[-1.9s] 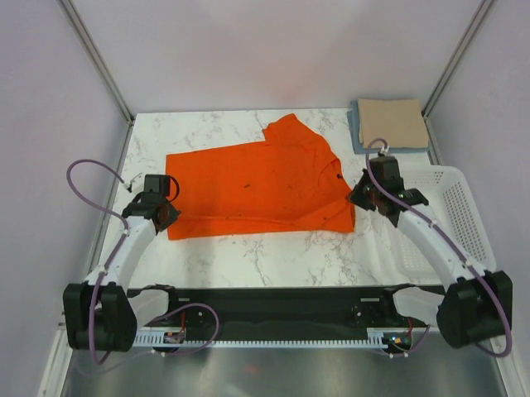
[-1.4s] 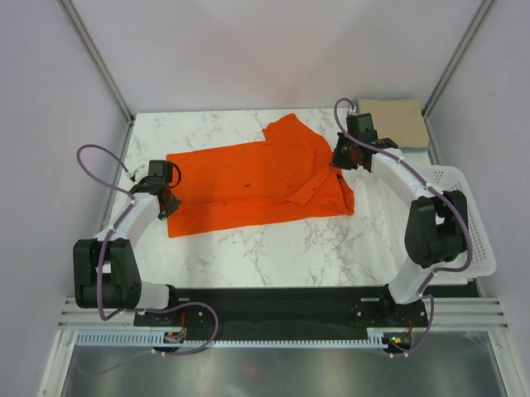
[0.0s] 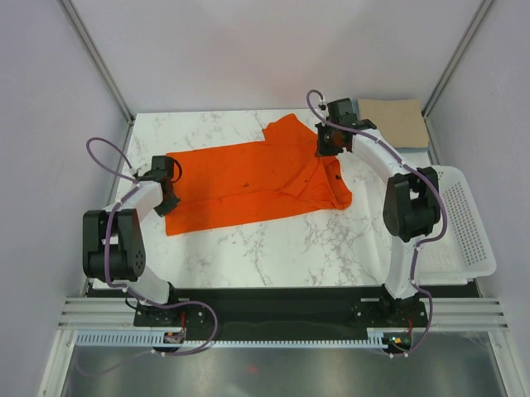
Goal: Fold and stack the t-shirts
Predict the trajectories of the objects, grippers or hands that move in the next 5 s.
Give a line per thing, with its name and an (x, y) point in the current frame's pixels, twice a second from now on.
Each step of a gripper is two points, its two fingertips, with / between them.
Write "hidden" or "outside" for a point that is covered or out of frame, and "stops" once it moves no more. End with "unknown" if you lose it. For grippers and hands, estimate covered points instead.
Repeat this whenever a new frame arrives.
orange t-shirt: (261, 179) (261, 179) (261, 179) (258, 178) (255, 178) (252, 177) stops
robot's left gripper: (166, 212)/(166, 212) (156, 210)/(172, 199) (175, 201)/(190, 188) (177, 218)/(192, 205) (166, 204)/(183, 194) (163, 199)/(181, 191) (164, 185)/(184, 176) (184, 203)/(202, 194) (181, 198)/(199, 189) (180, 196)/(198, 189) (194, 182)/(211, 174)
robot's right gripper: (317, 155)/(317, 155) (314, 152)/(322, 152) (329, 178)/(343, 175) (330, 200)/(340, 198) (339, 214)/(339, 214) (336, 222)/(343, 222) (334, 227)/(341, 227) (333, 230)/(339, 229) (338, 224)/(338, 224) (336, 227)/(339, 226) (324, 190)/(332, 190)

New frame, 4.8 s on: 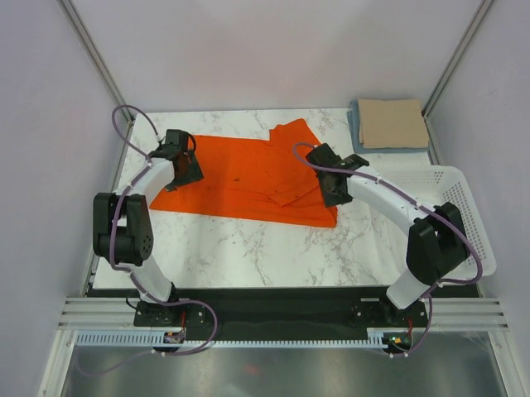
robot's left gripper: (177, 188)/(197, 180) (249, 190)/(264, 185) (264, 204)/(278, 198) (238, 200)/(251, 192) (236, 204)/(249, 196) (235, 204)/(249, 196) (220, 189)/(235, 181) (211, 192)/(225, 183) (210, 192)/(224, 184) (209, 194)/(223, 185) (206, 199)/(221, 190)
robot's right gripper: (332, 205)/(340, 203) (319, 179)/(326, 183) (316, 179)/(323, 184) (319, 181)/(320, 182) (318, 177)/(319, 177) (313, 170)/(316, 173) (308, 169)/(320, 180) (286, 185)/(299, 197) (279, 189)/(292, 201) (278, 185)/(290, 197) (268, 160)/(279, 171)

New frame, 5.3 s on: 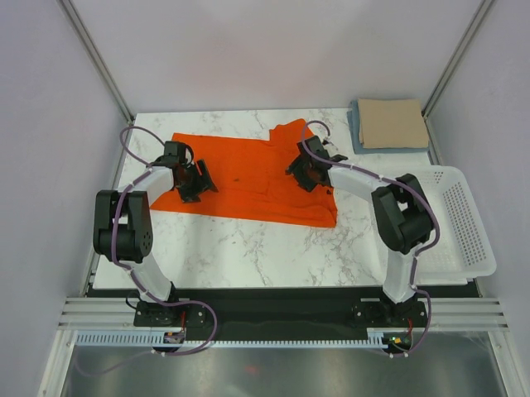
robot's left gripper: (200, 199)/(216, 190) (197, 202)/(213, 193) (197, 202)/(213, 194) (197, 202)/(213, 194) (197, 202)/(213, 194) (197, 202)/(213, 194) (197, 202)/(213, 194) (208, 195)/(222, 188) (266, 173)/(275, 172) (269, 179)/(277, 178) (272, 181)/(274, 181)
robot's right gripper: (289, 173)/(300, 184) (314, 185)/(324, 192) (316, 175)/(322, 176) (313, 177)/(318, 177) (315, 176)/(315, 176) (312, 167)/(312, 167) (308, 162)/(308, 162) (310, 166)/(310, 166) stops

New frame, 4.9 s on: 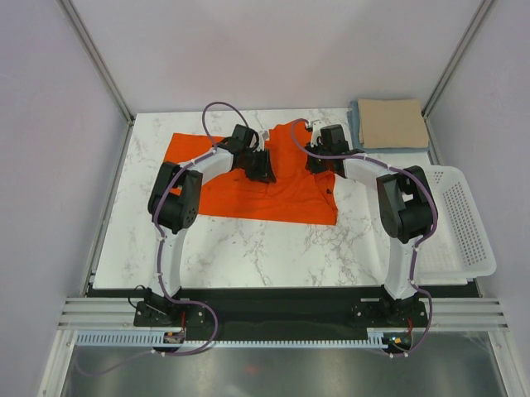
orange t-shirt: (248, 175) (248, 174) (248, 174) (248, 174) (249, 174) (252, 175) (262, 184) (267, 189) stops
robot's left gripper: (271, 182)/(275, 181) (269, 176)/(269, 176) (267, 176)/(267, 176) (247, 182)/(257, 180) (209, 196)/(220, 192) (201, 204)/(212, 199) (199, 207)/(211, 200) (190, 165)/(199, 158) (183, 159)/(191, 153) (184, 154)/(191, 148) (190, 150)/(190, 150)
robot's right gripper: (307, 168)/(307, 168) (308, 167)/(308, 167) (309, 165)/(309, 165) (311, 160)/(313, 161) (321, 207)/(321, 207) (335, 213)/(335, 213) (352, 226)/(352, 226) (343, 184)/(350, 185) (311, 132)/(325, 132) (314, 132)/(325, 133) (316, 127)/(316, 127)

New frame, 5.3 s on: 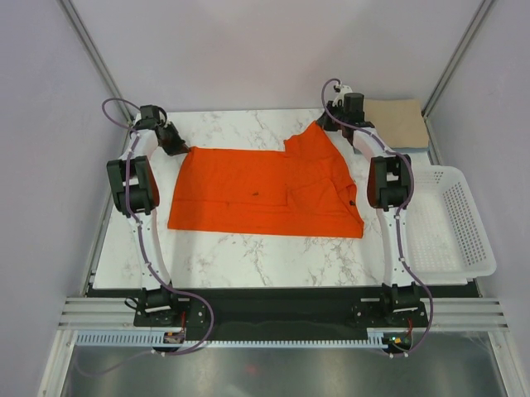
orange t-shirt: (267, 189) (268, 187) (268, 188) (269, 187) (268, 188) (267, 193) (268, 198) (268, 201) (268, 204) stops
robot's left gripper: (190, 150)/(190, 150) (181, 154)/(188, 149) (185, 151)/(190, 147) (188, 151)/(188, 151) (185, 152)/(185, 152) (182, 163)/(182, 163) (177, 173)/(177, 173) (177, 178)/(177, 178) (177, 187)/(178, 187) (175, 182)/(182, 178) (183, 189)/(191, 184)
robot's right gripper: (317, 123)/(317, 123) (316, 115)/(316, 115) (313, 119)/(313, 119) (316, 120)/(316, 120) (327, 120)/(327, 120) (333, 137)/(333, 137) (345, 166)/(345, 166) (349, 185)/(349, 185) (351, 210)/(351, 210) (349, 199)/(356, 202) (333, 185)/(341, 186)

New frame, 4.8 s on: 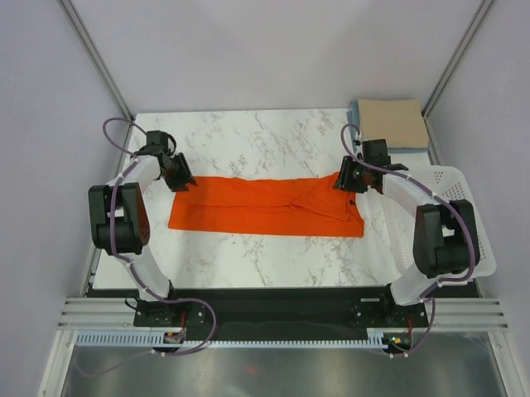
robot's left gripper: (188, 188)/(196, 184) (181, 190)/(190, 186) (181, 182)/(190, 178) (187, 179)/(187, 179) (186, 177)/(186, 177) (183, 171)/(183, 171) (175, 171)/(183, 167) (203, 177)/(211, 173) (200, 184)/(208, 179) (199, 183)/(207, 178) (207, 180)/(217, 175)
robot's right gripper: (334, 187)/(342, 189) (337, 178)/(346, 179) (343, 183)/(351, 184) (347, 181)/(352, 182) (350, 180)/(350, 180) (352, 178)/(352, 178) (350, 174)/(357, 175) (308, 185)/(319, 182) (302, 190)/(312, 185) (297, 196)/(307, 190) (288, 214)/(299, 208)

